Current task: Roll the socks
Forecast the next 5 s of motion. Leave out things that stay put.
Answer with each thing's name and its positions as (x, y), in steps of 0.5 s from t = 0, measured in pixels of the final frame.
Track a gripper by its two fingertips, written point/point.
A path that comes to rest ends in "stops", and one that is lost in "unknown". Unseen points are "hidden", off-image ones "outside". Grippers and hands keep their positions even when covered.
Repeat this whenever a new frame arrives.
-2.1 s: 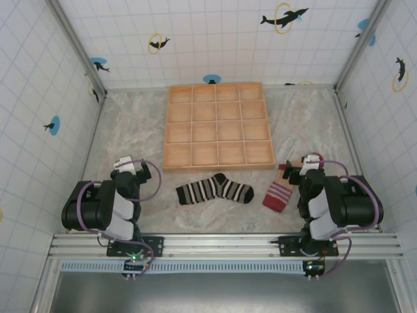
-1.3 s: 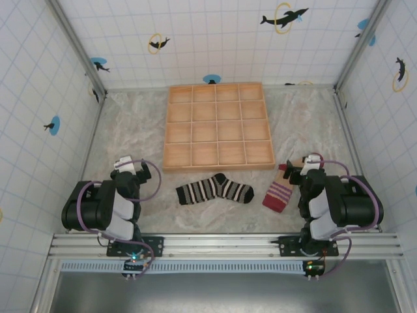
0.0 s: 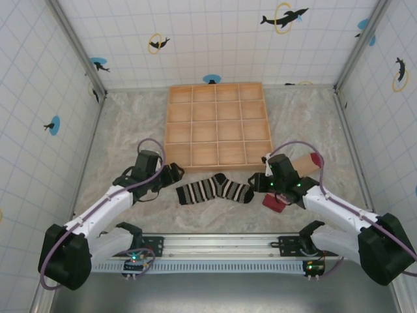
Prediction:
black striped sock: (215, 189) (215, 189) (217, 188) (225, 186) (228, 186) (228, 186) (229, 186) (229, 186) (232, 185) (236, 185) (240, 184)
robot's left gripper: (167, 180)/(183, 171) (170, 183)/(186, 177) (181, 186)/(191, 184) (189, 194)/(200, 192) (193, 200)/(200, 198) (185, 196)/(201, 188) (179, 196)/(195, 187) (178, 197)/(193, 187) (174, 197)/(190, 187) (181, 195)/(193, 186) (195, 192)/(204, 185)
robot's right gripper: (249, 180)/(258, 181) (249, 193)/(256, 195) (253, 190)/(254, 190) (248, 183)/(264, 180) (233, 198)/(246, 185) (216, 212)/(223, 198) (201, 215)/(205, 201) (199, 211)/(202, 202) (200, 205)/(204, 197) (206, 201)/(206, 200) (216, 201)/(216, 200)

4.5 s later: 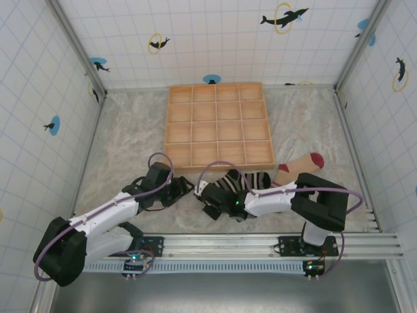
black striped sock: (236, 185) (240, 184) (244, 183) (246, 183) (248, 183) (250, 183) (237, 186) (231, 188) (231, 187) (230, 187) (238, 186)
robot's left gripper: (181, 195)/(193, 186) (195, 192)/(203, 185) (201, 198)/(210, 193) (216, 201)/(223, 198) (224, 198)/(228, 196) (226, 196)/(227, 196) (210, 197)/(210, 197) (203, 201)/(203, 201) (202, 202)/(203, 202) (199, 201)/(204, 200) (196, 198)/(209, 193)
robot's right gripper: (206, 201)/(206, 200) (215, 200)/(216, 200) (227, 200)/(228, 200) (232, 199)/(232, 199) (233, 199)/(233, 199) (233, 198)/(235, 199) (217, 195)/(226, 193) (213, 209)/(221, 201) (206, 209)/(213, 202) (210, 203)/(210, 202) (221, 203)/(221, 203)

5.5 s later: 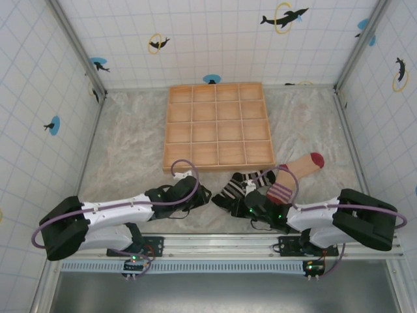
black striped sock: (241, 186) (244, 185) (248, 184) (250, 183) (244, 184) (235, 188) stops
robot's left gripper: (202, 196)/(210, 193) (211, 202)/(218, 201) (220, 201)/(228, 201) (227, 198)/(231, 198) (222, 197)/(223, 197) (206, 201)/(206, 201) (205, 205)/(206, 205) (206, 204)/(206, 204) (205, 202)/(205, 202) stops
robot's right gripper: (227, 203)/(227, 203) (237, 204)/(237, 204) (238, 202)/(239, 202) (238, 202)/(238, 203) (233, 197)/(241, 200) (226, 196)/(237, 189) (216, 224)/(222, 208) (212, 224)/(215, 211) (211, 216)/(214, 205) (209, 213)/(212, 203) (212, 206)/(213, 204)

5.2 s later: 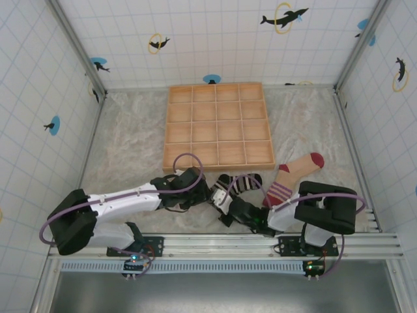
black striped sock: (233, 188) (236, 190) (239, 191) (240, 191) (241, 190) (238, 191) (231, 193) (228, 196) stops
robot's left gripper: (196, 200)/(211, 194) (201, 197)/(214, 193) (207, 201)/(216, 198) (211, 198)/(220, 195) (216, 197)/(222, 195) (220, 194)/(220, 194) (208, 199)/(208, 199) (206, 202)/(207, 202) stops
robot's right gripper: (212, 203)/(213, 202) (218, 202)/(219, 201) (223, 201)/(224, 201) (225, 202)/(226, 202) (227, 202)/(228, 202) (226, 201)/(234, 203) (223, 207)/(234, 196) (216, 221)/(222, 207) (207, 216)/(212, 204) (209, 214)/(214, 205) (210, 209)/(211, 208)

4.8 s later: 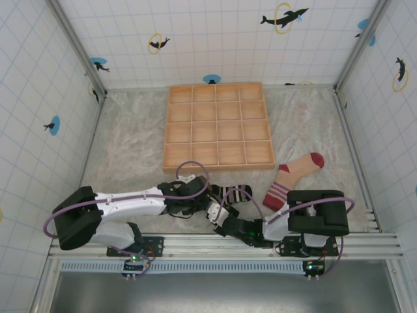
robot's left gripper: (204, 203)/(204, 202) (199, 203)/(212, 197) (198, 202)/(210, 197) (200, 201)/(210, 197) (205, 197)/(210, 194) (205, 196)/(206, 196) (202, 201)/(203, 200) (201, 202)/(202, 201) (200, 203)/(201, 202) (198, 203)/(200, 201) (189, 202)/(206, 192)
robot's right gripper: (209, 212)/(212, 207) (213, 206)/(214, 205) (217, 204)/(218, 204) (215, 201)/(217, 201) (214, 200)/(215, 201) (212, 200)/(220, 200) (217, 207)/(227, 196) (208, 220)/(214, 205) (202, 216)/(209, 202) (204, 209)/(206, 206) (208, 203)/(210, 201)

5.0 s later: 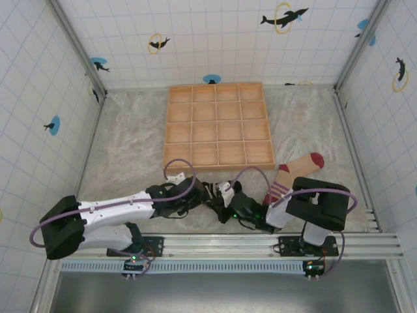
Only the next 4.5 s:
robot's left gripper: (189, 202)/(206, 192) (196, 199)/(206, 194) (201, 197)/(209, 192) (208, 192)/(210, 191) (200, 195)/(201, 194) (198, 198)/(199, 198) (198, 199)/(199, 198) (198, 200)/(199, 199) (189, 202)/(204, 193) (191, 197)/(203, 191)
robot's right gripper: (209, 203)/(210, 201) (212, 200)/(213, 200) (214, 199)/(215, 200) (215, 198)/(218, 200) (211, 205)/(222, 200) (212, 215)/(222, 201) (202, 213)/(212, 198) (202, 206)/(207, 200) (206, 204)/(207, 203) (215, 205)/(217, 204)

